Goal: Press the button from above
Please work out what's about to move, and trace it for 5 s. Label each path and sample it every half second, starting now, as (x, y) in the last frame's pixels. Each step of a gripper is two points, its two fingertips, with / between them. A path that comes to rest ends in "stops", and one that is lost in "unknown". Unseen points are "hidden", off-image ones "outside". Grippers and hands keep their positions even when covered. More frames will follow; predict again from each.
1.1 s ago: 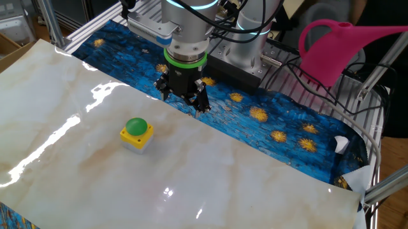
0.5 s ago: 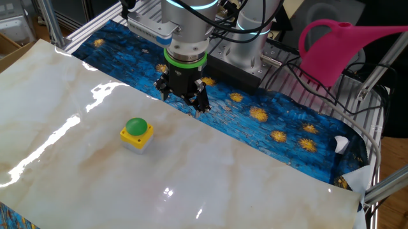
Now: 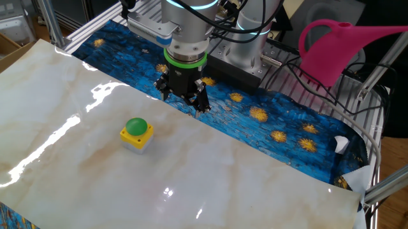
gripper: (198, 115)/(167, 99) (197, 115)/(167, 99) (189, 115)/(175, 104) (182, 111)/(181, 110) (182, 111)/(182, 111) (177, 111)/(177, 111) (171, 111)/(171, 111) (164, 110)/(164, 110) (154, 109)/(154, 109) (144, 108)/(144, 108) (137, 110)/(137, 110)

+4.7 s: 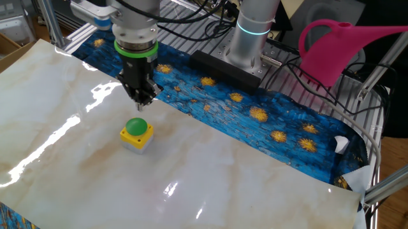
gripper: (141, 109)/(141, 109) (134, 113)/(134, 113) (135, 117)/(135, 117) (135, 122)/(135, 122) (135, 126)/(135, 126) (132, 121)/(132, 121) (133, 112)/(133, 112) (133, 112)/(133, 112) (133, 115)/(133, 115) (133, 119)/(133, 119) (134, 119)/(134, 119)

